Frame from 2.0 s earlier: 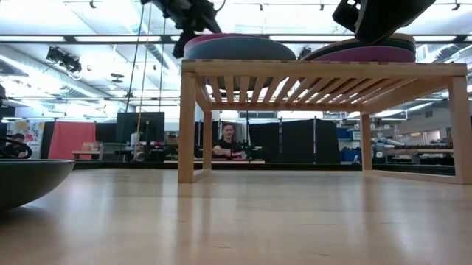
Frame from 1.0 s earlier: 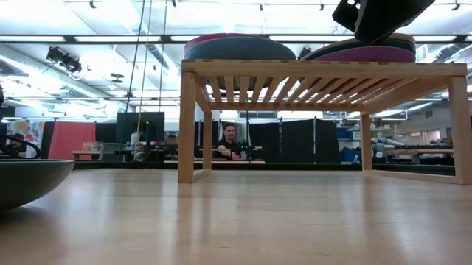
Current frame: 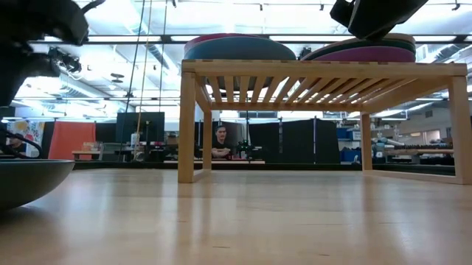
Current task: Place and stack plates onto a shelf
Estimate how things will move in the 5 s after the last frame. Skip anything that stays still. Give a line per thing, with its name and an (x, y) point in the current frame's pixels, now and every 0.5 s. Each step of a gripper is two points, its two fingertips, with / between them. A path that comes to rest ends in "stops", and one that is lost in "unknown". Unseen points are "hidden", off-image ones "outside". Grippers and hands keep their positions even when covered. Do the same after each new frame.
dark grey plate: (11, 183) (11, 183) (11, 183) (11, 183) (11, 181) (7, 177) (6, 140) hidden hidden hidden (229, 15)
robot's left gripper: outside outside outside outside outside outside outside outside outside outside (205, 8)/(205, 7)

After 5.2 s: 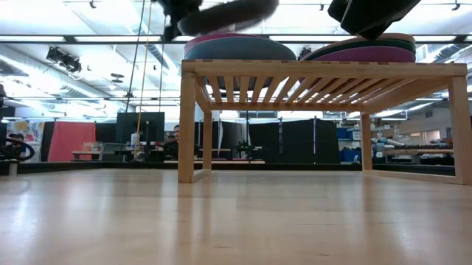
dark grey plate: (229, 15) (232, 25) (236, 34) (239, 43) (238, 49) (238, 49) (237, 48) (237, 44) stops
robot's left gripper: (208, 33)/(208, 33) (216, 70)/(216, 69) (217, 71)/(217, 70) (219, 71)/(222, 66) (226, 68)/(230, 59) (233, 60)/(237, 50) (232, 59)/(235, 50) (231, 63)/(234, 57) (226, 34)/(228, 27) outside outside
robot's right gripper: outside/(352, 28) outside/(350, 24) outside/(350, 24) outside/(350, 24) outside/(350, 24) outside/(350, 24) outside/(350, 24) outside/(350, 24) outside/(343, 28) outside outside

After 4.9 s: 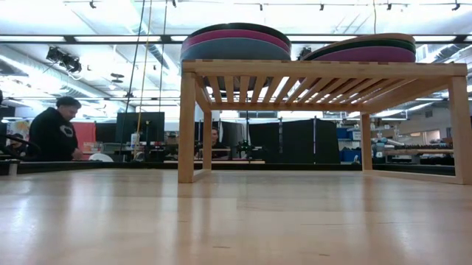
tan plate: (359, 50) (359, 50) (359, 50) (359, 50) (359, 50) (356, 47) (366, 42) (367, 47) (363, 48) stops
dark green plate: (358, 54) (358, 54) (358, 54) (358, 54) (358, 54) (360, 54) (371, 51) (371, 52) (365, 53) stops
purple plate: (360, 60) (360, 60) (360, 60) (360, 60) (360, 60) (364, 59) (375, 57) (374, 58) (369, 59) stops
robot's left gripper: outside outside (119, 45)/(114, 38) (127, 60)/(122, 55) (135, 67)/(132, 64) (140, 71)/(136, 68) stops
robot's right gripper: outside outside outside outside outside outside outside/(404, 1) outside (389, 12)/(377, 22) (389, 19)/(376, 28) outside/(401, 11)

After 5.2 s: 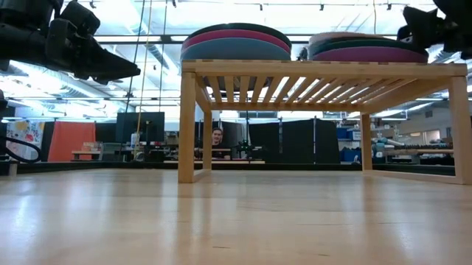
tan plate: (361, 48) (358, 50) (355, 51) (351, 53) (350, 53) stops
dark green plate: (367, 54) (363, 55) (359, 56) (355, 57) (353, 57) stops
purple plate: (368, 60) (365, 60) (362, 61) (358, 62) stops
robot's left gripper: (140, 71)/(137, 67) (140, 71)/(137, 67) (140, 71)/(137, 67) (140, 71)/(137, 67) (140, 71)/(137, 67) (140, 72)/(137, 68) (129, 57)/(125, 53) (125, 58)/(120, 53) (125, 65)/(119, 60) stops
robot's right gripper: (430, 2)/(403, 15) outside/(395, 10) outside (419, 7)/(395, 17) (399, 19)/(382, 29) (419, 1)/(395, 13) (419, 1)/(395, 13) (419, 1)/(395, 12) (419, 1)/(395, 13) (395, 14)/(379, 26) (379, 27)/(370, 37)

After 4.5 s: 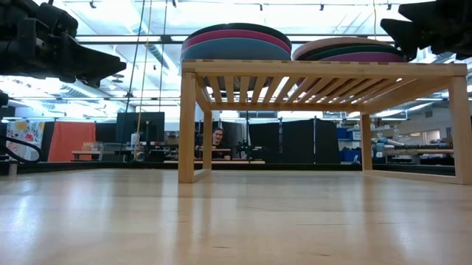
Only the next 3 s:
robot's right gripper: (395, 14)/(379, 26) (379, 27)/(370, 37) stops

